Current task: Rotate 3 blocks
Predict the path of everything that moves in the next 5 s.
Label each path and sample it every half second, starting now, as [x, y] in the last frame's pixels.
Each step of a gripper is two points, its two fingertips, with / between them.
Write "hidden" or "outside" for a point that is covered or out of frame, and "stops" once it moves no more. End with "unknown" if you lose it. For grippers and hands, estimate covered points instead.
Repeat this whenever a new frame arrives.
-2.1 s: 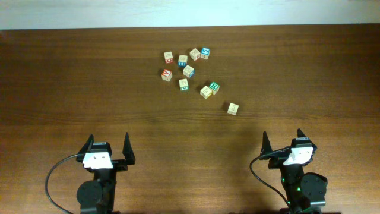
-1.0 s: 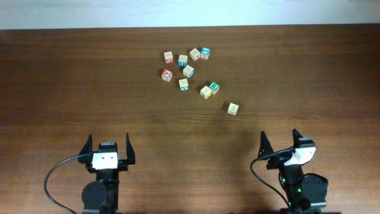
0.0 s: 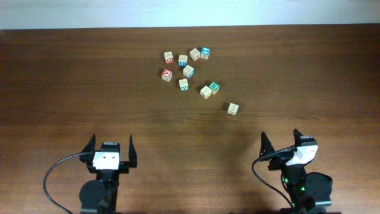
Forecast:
wooden letter I block: [233, 109] [233, 109] [233, 109] [233, 109] [232, 109] [229, 110] [220, 117] [211, 124] [205, 128] stops
robot's left gripper: [96, 135]/[129, 136] [96, 104]/[131, 110] [120, 85]/[149, 91] stops
robot's right gripper: [264, 135]/[293, 131] [262, 116]/[292, 112] [233, 94]/[253, 97] [229, 104]/[241, 108] [230, 104]/[239, 106] [223, 107]/[239, 109] [227, 110]/[234, 110] [199, 131]/[211, 127] [193, 90]/[213, 85] [191, 88]/[208, 82] [208, 95]/[221, 90]

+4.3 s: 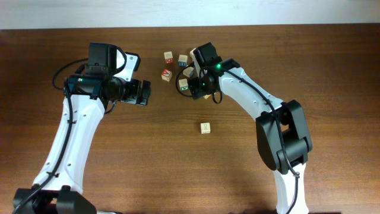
green letter R block: hidden hidden hidden [231, 115] [227, 121] [211, 126] [210, 125] [210, 125] [210, 125] [209, 128] [208, 131]
yellow-sided wooden block: [207, 93] [209, 93] [212, 93] [214, 93] [214, 93] hidden hidden hidden [221, 108] [219, 117] [217, 119]
robot's right gripper: [192, 90]/[210, 84] [198, 89]/[214, 83] [215, 109]/[230, 105] [224, 112]/[235, 112] [221, 124]/[227, 124] [205, 128]/[213, 127] [204, 126]/[218, 123] [206, 91]/[219, 92] [215, 104]/[221, 104] [212, 121]/[222, 119] [209, 113]/[224, 109]

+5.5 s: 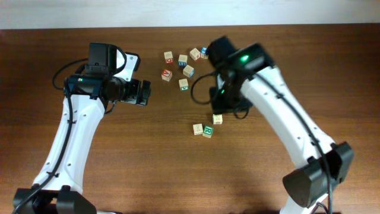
wooden letter I block: [198, 129] [198, 129] [198, 129] [198, 129] [198, 129] [198, 129] [198, 129] [198, 129] [197, 129] [182, 131] [182, 131]
green letter R block: [208, 131] hidden hidden hidden hidden [208, 127] [208, 127] [208, 127] [205, 128] [192, 131] [192, 131]
yellow-sided wooden block: [217, 119] hidden hidden hidden hidden [217, 119] [217, 121] [217, 125] [214, 128] [201, 132] hidden
robot's right gripper: [218, 116]/[232, 114] [211, 143]/[213, 143] [207, 140]/[208, 140] [211, 136]/[213, 136] [214, 137]/[214, 137] [215, 100]/[215, 100] [219, 112]/[219, 112] [220, 119]/[220, 119] [219, 124]/[219, 124] [208, 128]/[211, 128] [207, 135]/[212, 134]

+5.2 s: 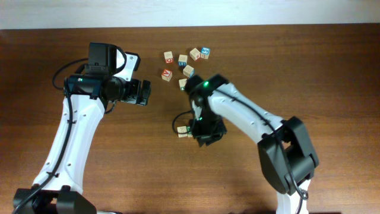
robot's left gripper: [121, 85]/[150, 91] [121, 85]/[150, 91] [121, 85]/[150, 91] [121, 85]/[150, 91] [121, 85]/[150, 91] [127, 86]/[153, 92] [99, 89]/[127, 82] stops
robot's right gripper: [201, 146]/[206, 145] [202, 143]/[203, 143] [201, 140]/[202, 139] [201, 137]/[201, 136] [202, 137]/[203, 137] [203, 117]/[210, 116] [178, 115]/[184, 114] [179, 120]/[179, 120] [180, 123]/[180, 123] stops

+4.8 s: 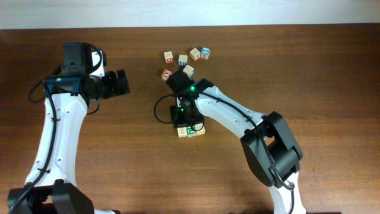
robot's left gripper: [99, 90]/[127, 83] [99, 90]/[127, 83] [99, 90]/[127, 83] [99, 90]/[127, 83] [99, 90]/[127, 83] [99, 90]/[127, 83] [99, 90]/[127, 83] [118, 98]/[129, 94] [163, 127]/[163, 127] [178, 133]/[178, 133] [180, 133]/[180, 133]
robot's right gripper: [179, 124]/[180, 124] [180, 125]/[180, 125] [180, 125]/[180, 125] [167, 127]/[172, 125] [171, 136]/[171, 136] [176, 134]/[176, 134] [177, 133]/[178, 133] [222, 96]/[225, 96] [222, 124]/[223, 124] [214, 123]/[214, 123] [211, 123]/[211, 123]

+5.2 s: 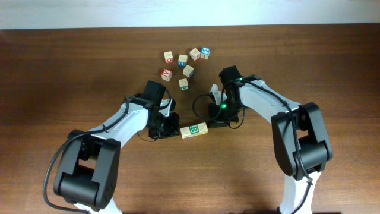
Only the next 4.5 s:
robot's right gripper: [208, 125]/[208, 125] [208, 128]/[208, 128] [204, 131]/[204, 131] [203, 131]/[203, 131] [204, 133]/[204, 133] [205, 133]/[205, 133] [203, 132]/[203, 132] [224, 121]/[224, 121] [213, 128]/[213, 128] [212, 131]/[212, 131]

